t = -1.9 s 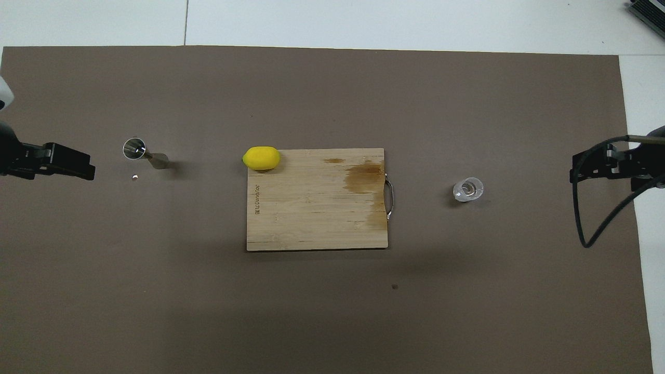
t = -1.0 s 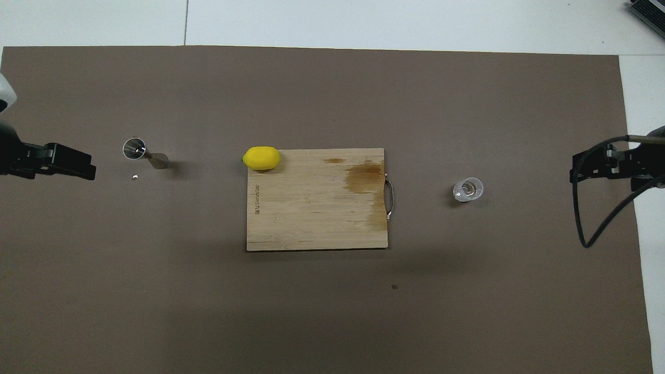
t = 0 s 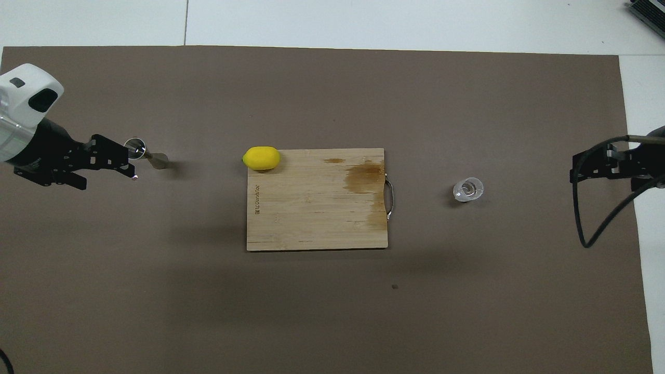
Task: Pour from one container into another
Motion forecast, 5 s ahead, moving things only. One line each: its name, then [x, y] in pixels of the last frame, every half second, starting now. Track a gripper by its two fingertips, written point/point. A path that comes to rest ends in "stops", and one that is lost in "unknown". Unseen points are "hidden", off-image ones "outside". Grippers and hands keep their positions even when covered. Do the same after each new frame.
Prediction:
metal jigger: [144, 154] [144, 154] [144, 154] [144, 154] [144, 154] [144, 154] [145, 153] [145, 153] [160, 139] [217, 127] [316, 139]
robot's left gripper: [129, 171]/[84, 183] [126, 139]/[111, 181] [110, 124]/[119, 166] [112, 122]/[130, 156] [119, 129]/[136, 162] [124, 132]/[141, 164] [128, 134]/[142, 160] [134, 138]/[143, 155] [141, 124]/[150, 142] [207, 98]/[215, 119] [317, 114]/[329, 135]

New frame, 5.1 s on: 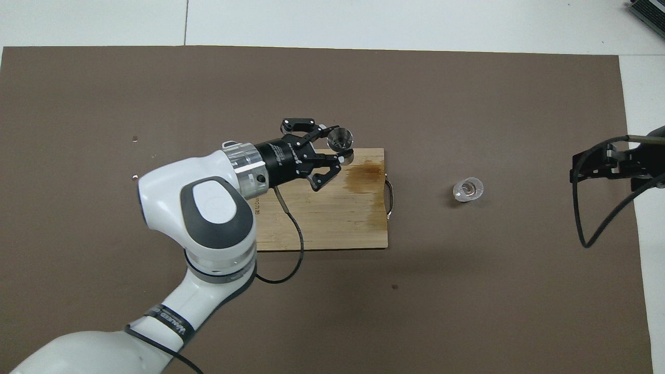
metal jigger: [341, 142] [357, 163] [352, 156] [355, 158] [359, 162] [359, 165] stops
robot's left gripper: [338, 128]/[350, 148] [353, 150]/[365, 168] [348, 143]/[360, 161] [351, 145]/[363, 162] [356, 149]/[368, 167] [356, 151]/[367, 168] [353, 148]/[367, 174] [350, 138]/[367, 176] [322, 113]/[332, 161] [245, 96]/[242, 146] [169, 115]/[138, 153]
robot's right gripper: [633, 184]/[575, 176] [633, 184]/[575, 176] [633, 184]/[575, 176] [633, 185]/[575, 177] [625, 178]/[569, 161] [585, 179]/[544, 146] [532, 186]/[512, 148] [508, 183]/[498, 146] [499, 190]/[492, 154] [486, 199]/[479, 165] [473, 205]/[465, 172]

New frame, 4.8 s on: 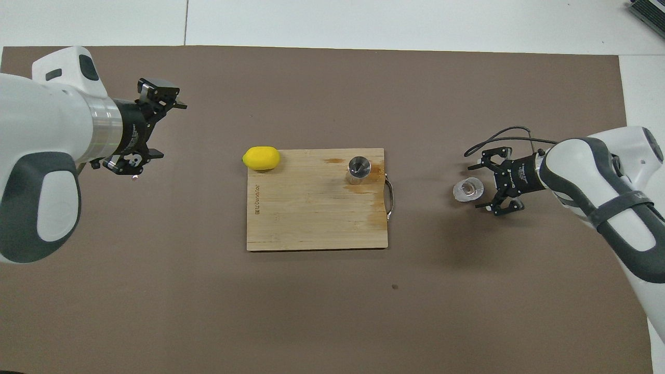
small clear cup: [469, 190] [469, 190] [472, 182] [441, 160] [416, 151] [389, 150] [378, 157] [374, 159] [372, 159] hidden hidden
robot's left gripper: [180, 104]/[160, 150] [130, 144]/[80, 159] [108, 172]/[49, 175] [95, 173]/[37, 175] [81, 174]/[21, 177] [86, 179]/[26, 181] stops
robot's right gripper: [476, 204]/[469, 170] [469, 203]/[462, 177] [470, 193]/[465, 174] [438, 171]/[437, 150] [415, 163]/[413, 142] [392, 161]/[388, 140] [387, 164]/[380, 143] [388, 164]/[377, 145] [388, 163]/[374, 146] [390, 163]/[374, 148] [394, 160]/[377, 146]

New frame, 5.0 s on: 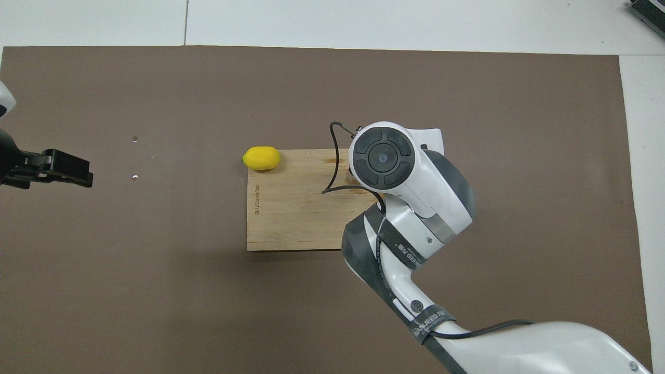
small clear cup: hidden hidden hidden hidden hidden hidden hidden [413, 142] [446, 152] [471, 166] [478, 175]
robot's right gripper: [394, 160]/[377, 146] [390, 154]/[373, 140] [387, 154]/[370, 140] [387, 154]/[368, 141] [387, 153]/[369, 140] [385, 158]/[368, 143] [393, 158]/[381, 140] [414, 152]/[408, 131] [444, 160]/[444, 140] [470, 176]/[468, 157] [476, 187]/[474, 168]

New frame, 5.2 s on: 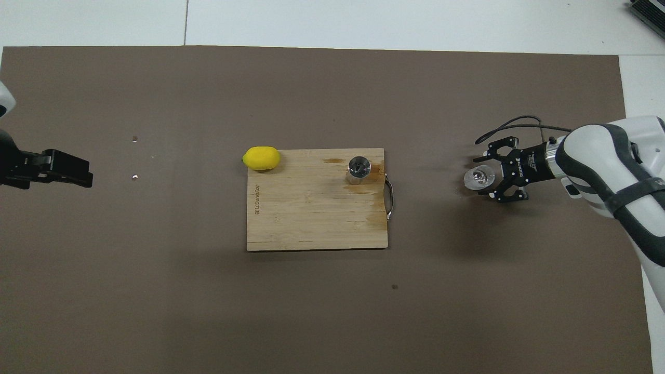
robot's right gripper: [479, 191]/[474, 163] [497, 192]/[481, 156] [509, 194]/[476, 170] [544, 176]/[499, 159] [611, 172]/[556, 160] [611, 181]/[553, 172] [608, 193]/[551, 187] [606, 191]/[549, 185] [606, 188]/[549, 182] [605, 181]/[549, 175] unknown

